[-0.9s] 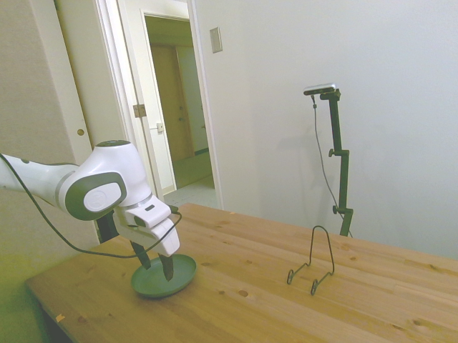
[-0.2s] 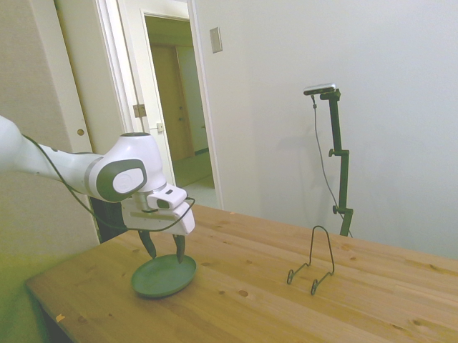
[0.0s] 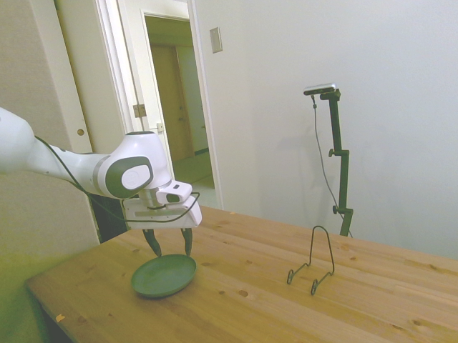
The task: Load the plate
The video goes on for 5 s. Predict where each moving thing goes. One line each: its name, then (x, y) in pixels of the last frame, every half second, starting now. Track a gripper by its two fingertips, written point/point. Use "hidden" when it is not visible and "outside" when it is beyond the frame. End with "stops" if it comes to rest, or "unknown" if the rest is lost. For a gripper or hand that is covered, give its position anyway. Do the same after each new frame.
gripper: (188, 253)/(162, 253) (196, 247)/(169, 252) (194, 250)/(168, 258) (199, 245)/(175, 255) (200, 249)/(177, 254) (195, 256)/(173, 259) (192, 258)/(171, 260) (190, 260)/(174, 261) (187, 262)/(180, 263) (186, 261)/(185, 261) (191, 246)/(191, 246)

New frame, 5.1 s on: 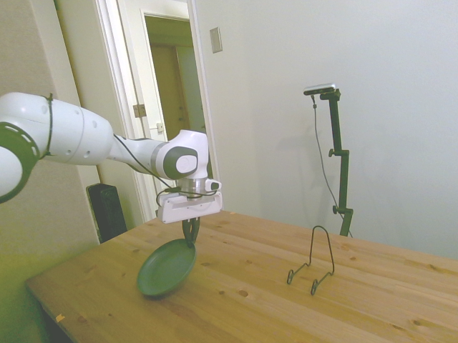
green plate: (167, 268) (182, 253) (232, 235) (276, 227) (297, 222) (311, 221) (321, 225) (324, 229) (320, 234) (316, 238) (313, 240)
gripper: (191, 243)/(191, 243) (202, 223)/(202, 223) (244, 202)/(244, 202) (282, 189)/(282, 189) (295, 187)/(295, 187) (309, 186)/(309, 186) (318, 190)/(318, 190) (315, 193)/(315, 193) (312, 200)/(312, 200) (307, 204)/(307, 204) (307, 203)/(307, 203)

